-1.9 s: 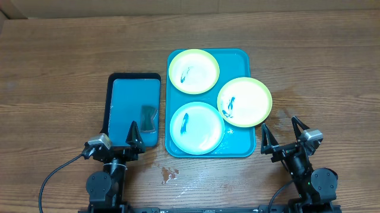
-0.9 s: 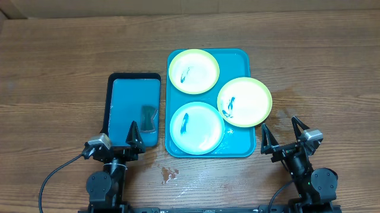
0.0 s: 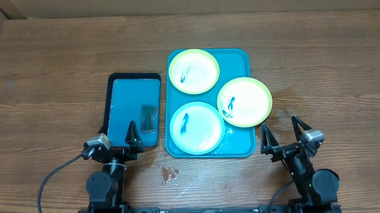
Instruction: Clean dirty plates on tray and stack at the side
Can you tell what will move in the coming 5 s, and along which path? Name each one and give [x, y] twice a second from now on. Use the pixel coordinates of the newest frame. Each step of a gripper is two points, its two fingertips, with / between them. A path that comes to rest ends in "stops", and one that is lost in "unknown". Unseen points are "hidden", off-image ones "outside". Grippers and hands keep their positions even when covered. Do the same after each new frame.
dark green sponge: [148, 119] [148, 119] [148, 119] [148, 119] [148, 119] [148, 119] [145, 123] [142, 120] [141, 125] [142, 126] [144, 124]
robot's left gripper: [105, 128]/[132, 122] [108, 125]/[137, 122] [104, 104]/[137, 98] [115, 117]/[145, 109] [121, 114]/[145, 108] [129, 122]/[147, 116] [146, 122]/[146, 122] [133, 119]/[148, 115] [139, 130]/[140, 130] [134, 120]/[144, 118] [138, 124]/[138, 124]
robot's right gripper: [263, 125]/[292, 116] [269, 122]/[300, 114] [254, 86]/[281, 88] [215, 126]/[236, 129] [221, 133]/[223, 134] [222, 132]/[222, 132] [222, 132]/[222, 132] [222, 133]/[222, 133] [222, 133]/[222, 133] [222, 133]/[222, 133] [222, 130]/[222, 130]

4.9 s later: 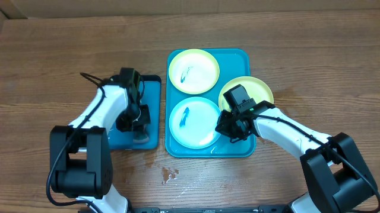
light blue plate: [196, 122] [193, 122] [191, 126] [197, 126] [204, 123] [205, 123] [202, 124] [202, 120] [202, 122] stops
yellow plate: [246, 101] [247, 100] [248, 100] [249, 99] [252, 97] [254, 96] [254, 96] [254, 95] [255, 95] stops
dark green sponge: [141, 130] [155, 100] [176, 112] [185, 119] [198, 120] [219, 125] [202, 131] [184, 118] [193, 128] [191, 131] [150, 110]
robot's left gripper: [140, 129]/[140, 129] [150, 91]/[150, 91] [186, 110]/[186, 110] [176, 119]/[177, 119] [205, 117]/[205, 117] [224, 124]/[224, 124] [202, 131]/[203, 130] [181, 114]/[181, 114] [219, 121]/[219, 121] [193, 131]/[193, 131] [144, 104]/[144, 104]
robot's right gripper: [222, 131]/[222, 131] [219, 132]/[219, 132] [214, 136]/[214, 136] [226, 138]/[226, 138] stops

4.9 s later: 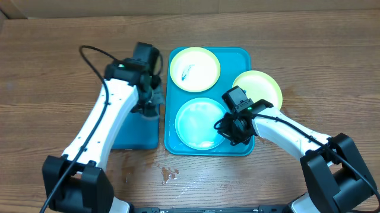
light blue plate: [202, 124] [201, 123] [200, 123] [179, 94] [145, 94] [139, 95] [141, 94] [141, 93] [183, 82] [237, 69] [290, 56]
dark green sponge: [151, 109] [146, 114] [141, 119] [140, 120] [140, 120] hidden hidden hidden hidden hidden [140, 120]
robot's left gripper: [150, 105]/[150, 105] [137, 117]/[137, 116] [123, 120]/[135, 116] [95, 98]/[125, 85] stops
robot's right gripper: [227, 136]/[227, 136] [227, 136]/[227, 136] [226, 133]/[226, 133] [213, 94]/[213, 94] [173, 92]/[173, 92] [169, 93]/[169, 93] [172, 92]/[172, 92] [172, 91]/[172, 91] [172, 91]/[172, 91] [196, 80]/[196, 80] [317, 82]/[317, 82]

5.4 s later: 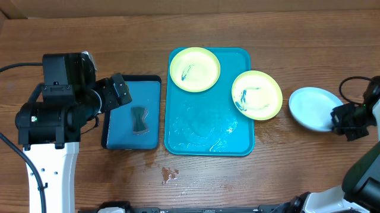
yellow plate: [257, 95] [257, 95] [257, 95] [256, 95] [250, 98] [229, 105] [207, 113] [207, 117] stops
dark green sponge: [140, 120] [140, 120] [140, 120] [140, 120] [140, 120] [140, 120] [140, 120] [140, 120] [140, 123] [142, 126] [145, 126]
robot's left gripper: [93, 100]/[126, 86] [93, 100]/[126, 86] [93, 100]/[126, 86] [93, 100]/[126, 86] [93, 100]/[126, 86] [93, 100]/[126, 86] [109, 106]/[140, 96] [130, 117]/[145, 112] [140, 119]/[140, 119] [137, 123]/[147, 120] [143, 127]/[144, 127]
robot's right gripper: [332, 129]/[332, 130] [293, 94]/[306, 104] [274, 92]/[286, 96] [275, 100]/[285, 103] [275, 108]/[275, 108] [250, 110]/[250, 110] [232, 121]/[235, 122] [236, 113]/[239, 114] [239, 116]/[242, 117] stops

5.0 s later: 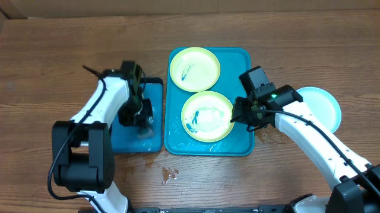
dark green sponge: [145, 126] [144, 118] [143, 121] [152, 117] [186, 103] [213, 115] [197, 116] [190, 117] [190, 120] [197, 123] [213, 125]
robot's left gripper: [143, 124]/[143, 124] [144, 124]/[144, 124] [141, 120]/[142, 120] [142, 129]/[142, 129] [199, 88]/[199, 88] [221, 112]/[221, 112] [189, 113]/[189, 113] [221, 113]/[221, 113] [217, 132]/[217, 132] [183, 114]/[184, 114] [221, 113]/[221, 113]
robot's right gripper: [239, 116]/[242, 117] [243, 114]/[246, 115] [236, 114]/[243, 116] [235, 124]/[235, 124] [235, 125]/[235, 125] [235, 125]/[235, 125] [234, 125]/[234, 125] [235, 126]/[235, 126] [235, 126]/[235, 126] [233, 126]/[233, 126] [236, 127]/[236, 127]

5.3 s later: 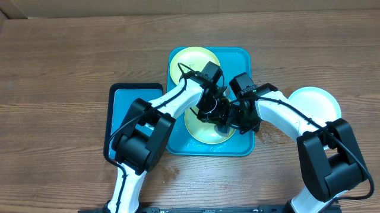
yellow plate: [210, 118] [209, 118] [210, 114] [211, 116] [211, 116] [206, 115] [180, 106] [154, 98] [139, 91] [138, 88] [138, 85]
dark green sponge: [223, 125] [195, 126] [199, 114] [213, 115] [169, 108] [153, 118] hidden hidden hidden hidden hidden
robot's left gripper: [227, 125]/[227, 125] [188, 126]/[188, 126] [202, 106]/[203, 106] [222, 116]/[222, 116] [159, 98]/[161, 98] [145, 122]/[157, 119] [100, 93]/[124, 82] [62, 100]/[101, 83] [64, 96]/[102, 78] [69, 84]/[106, 67] [22, 93]/[63, 65]
robot's right gripper: [237, 127]/[237, 127] [235, 127]/[235, 127] [236, 126]/[237, 126] [237, 126]/[237, 126] [237, 125]/[237, 125] [237, 121]/[237, 121] [205, 87]/[205, 87] [170, 91]/[170, 91] [169, 95]/[169, 95] [169, 96]/[169, 96] [170, 90]/[170, 90]

